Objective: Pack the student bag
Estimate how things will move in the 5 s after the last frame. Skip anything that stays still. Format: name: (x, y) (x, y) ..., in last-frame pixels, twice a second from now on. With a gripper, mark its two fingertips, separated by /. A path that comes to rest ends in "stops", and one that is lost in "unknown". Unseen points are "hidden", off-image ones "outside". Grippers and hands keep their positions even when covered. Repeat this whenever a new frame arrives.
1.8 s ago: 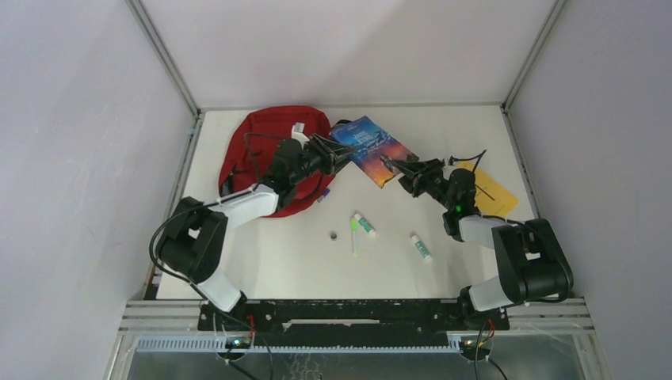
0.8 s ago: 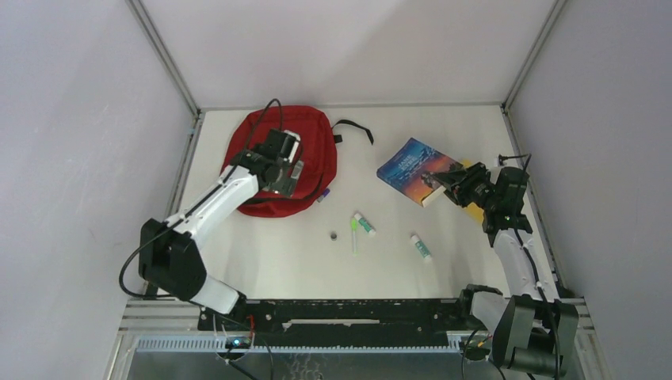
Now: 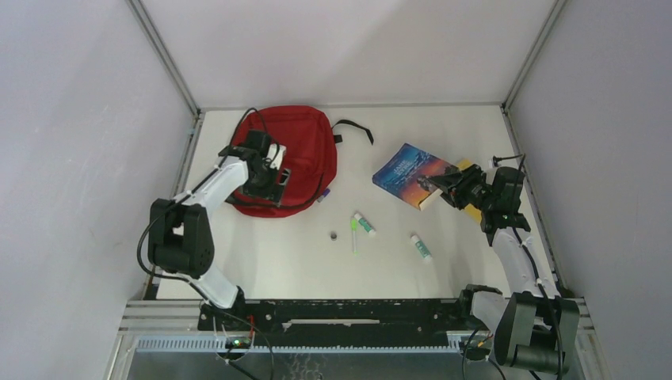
red backpack: (280, 161) (285, 163) (292, 168) (298, 173) (297, 172) (295, 171) (290, 163) (284, 155) (275, 149) stops
blue and orange book: (415, 175) (414, 178) (413, 184) (413, 189) (424, 182) (435, 175) (388, 172) (338, 171) (308, 153) (295, 149) (280, 145)
small purple stick: (322, 195) (334, 198) (352, 202) (371, 206) (382, 205) (392, 205) hidden hidden (400, 205) stops
robot's left gripper: (256, 198)/(278, 204) (281, 196)/(281, 196) (301, 184)/(301, 184) (303, 161)/(303, 161) (298, 154)/(298, 154) (282, 137)/(282, 137) (276, 109)/(276, 109) (285, 109)/(285, 109) (288, 119)/(288, 119) stops
robot's right gripper: (430, 179)/(431, 184) (429, 179)/(431, 184) (427, 181)/(428, 185) (426, 189)/(429, 194) (439, 195)/(443, 200) (445, 180)/(449, 184) (375, 177)/(378, 180) (345, 173)/(348, 178) (322, 147)/(323, 152) (310, 155)/(311, 160) (289, 139)/(291, 143)

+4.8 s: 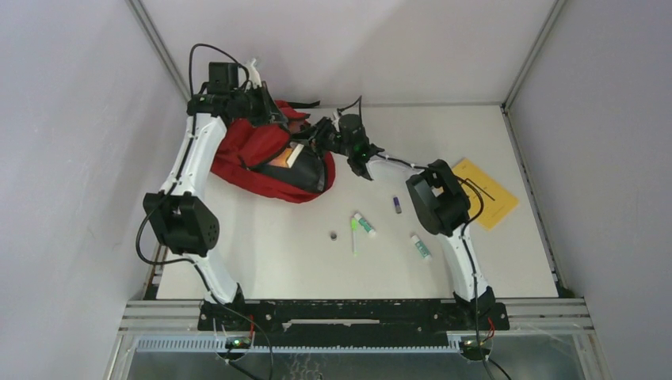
blue and orange book: (281, 144) (282, 149) (290, 155) (285, 152) (284, 161) (288, 171) (287, 171) (286, 170) (269, 166) (267, 164) hidden
robot's left gripper: (286, 119)/(286, 119) (285, 120)/(285, 120) (280, 123)/(280, 123) (278, 125)/(278, 125) (275, 123)/(275, 123) (272, 125)/(272, 125) (273, 125)/(273, 125) (274, 129)/(274, 129) (281, 134)/(281, 134) (286, 135)/(286, 135) (277, 148)/(299, 139)
robot's right gripper: (290, 138)/(292, 143) (288, 139)/(290, 143) (291, 145)/(304, 162) (302, 148)/(306, 152) (300, 147)/(300, 147) (315, 158)/(321, 164) (314, 173)/(324, 178) (302, 173)/(311, 179) (286, 167)/(295, 175) (300, 171)/(310, 178) (444, 168)/(456, 184)

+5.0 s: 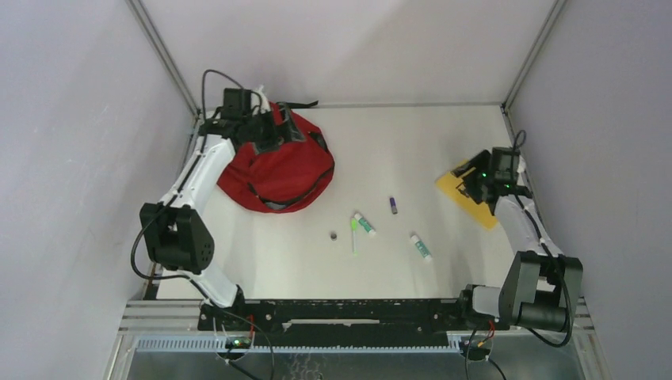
yellow book: (478, 193) (476, 192) (466, 183) (449, 168) (444, 166) (435, 160) (434, 160) (424, 158) (413, 156) (410, 156) (393, 154)
robot's left gripper: (281, 147)/(305, 139) (371, 149)/(393, 150) (380, 159)/(401, 157) (372, 152)/(393, 150) (365, 157)/(385, 153) (357, 148)/(377, 144) (363, 154)/(384, 149) (362, 163)/(383, 157) stops
robot's right gripper: (452, 172)/(464, 188) (500, 209)/(507, 229) (446, 190)/(457, 206) (456, 175)/(469, 193) (433, 174)/(447, 190) (437, 150)/(452, 166) (460, 150)/(472, 168) (424, 168)/(438, 184) (435, 156)/(451, 171) (424, 144)/(438, 159) (399, 160)/(411, 172)

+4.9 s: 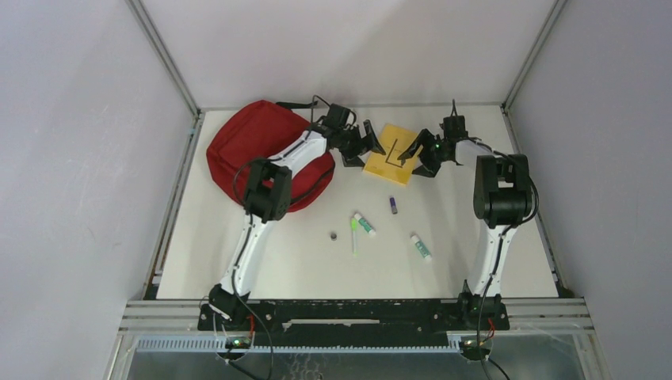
yellow book: (393, 154) (392, 153) (399, 144) (390, 148) (387, 150) (380, 120) (375, 105) (375, 107) (376, 109) (373, 121) (370, 145)
robot's left gripper: (366, 165)/(384, 154) (366, 163)/(379, 149) (375, 142)/(379, 128) (381, 164)/(389, 155) (382, 170)/(383, 169) (376, 148)/(377, 147) (375, 134)/(376, 133) (373, 140)/(374, 139) (375, 143)/(376, 142) (373, 147)/(377, 140) (314, 157)/(330, 153)
robot's right gripper: (399, 159)/(412, 172) (400, 162)/(409, 172) (398, 160)/(406, 170) (396, 162)/(404, 172) (396, 162)/(406, 173) (405, 153)/(417, 170) (390, 150)/(393, 164) (390, 138)/(387, 149) (389, 125)/(384, 135) (385, 129)/(384, 130) (393, 162)/(393, 163)

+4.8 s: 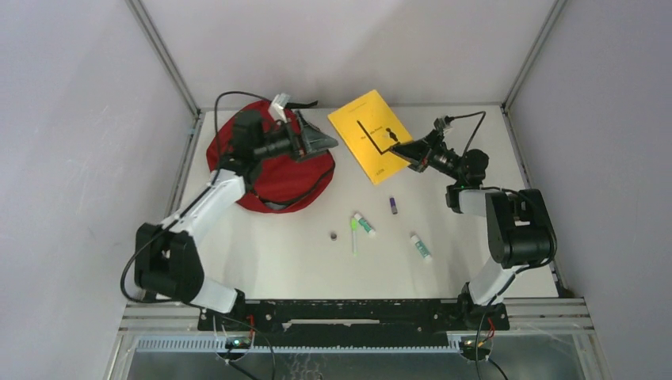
yellow book: (374, 136) (360, 166) (349, 189) (350, 176) (354, 172) (388, 170) (422, 182) (426, 190) (412, 196) (371, 187) (329, 166)
robot's left gripper: (327, 150)/(338, 143) (311, 176)/(326, 173) (324, 184)/(327, 182) (325, 171)/(326, 171) (323, 166)/(324, 165) (285, 178)/(311, 175) (293, 180)/(317, 186) (305, 176)/(322, 180) (307, 174)/(307, 174) (283, 141)/(283, 141) (281, 139)/(281, 139)
robot's right gripper: (391, 148)/(390, 149) (385, 181)/(385, 182) (374, 193)/(373, 193) (371, 184)/(368, 190) (367, 176)/(367, 177) (403, 180)/(403, 181) (438, 186)/(439, 188) (434, 197)/(435, 199) (425, 199)/(426, 200) (384, 193)/(384, 194) (339, 168)/(340, 169)

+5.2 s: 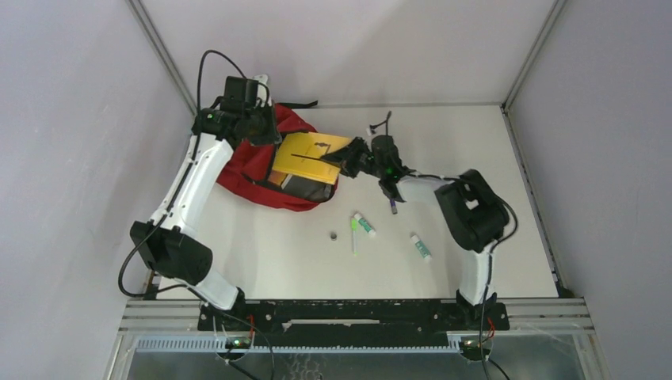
red backpack: (277, 158) (277, 160) (277, 162) (277, 162) (278, 162) (279, 163) (277, 162) (276, 162) (277, 163) (284, 164) (291, 166)
yellow book: (311, 156) (287, 156) (279, 165) (277, 170) (276, 172) (278, 175) hidden hidden hidden hidden hidden
robot's left gripper: (280, 139)/(280, 139) (277, 141)/(277, 141) (277, 150)/(277, 150) (276, 151)/(276, 151) (276, 152)/(276, 152) (285, 157)/(285, 157) (295, 188)/(311, 189) (253, 173)/(272, 166) (258, 163)/(276, 158) (275, 163)/(275, 163) (316, 163)/(316, 163)
robot's right gripper: (322, 159)/(323, 160) (276, 146)/(279, 149) (279, 160)/(296, 174) (280, 175)/(302, 185) (295, 192)/(317, 197) (332, 183)/(352, 188) (346, 178)/(361, 183) (326, 183)/(343, 188) (319, 187)/(329, 191) (339, 181)/(339, 181) (360, 181)/(360, 181)

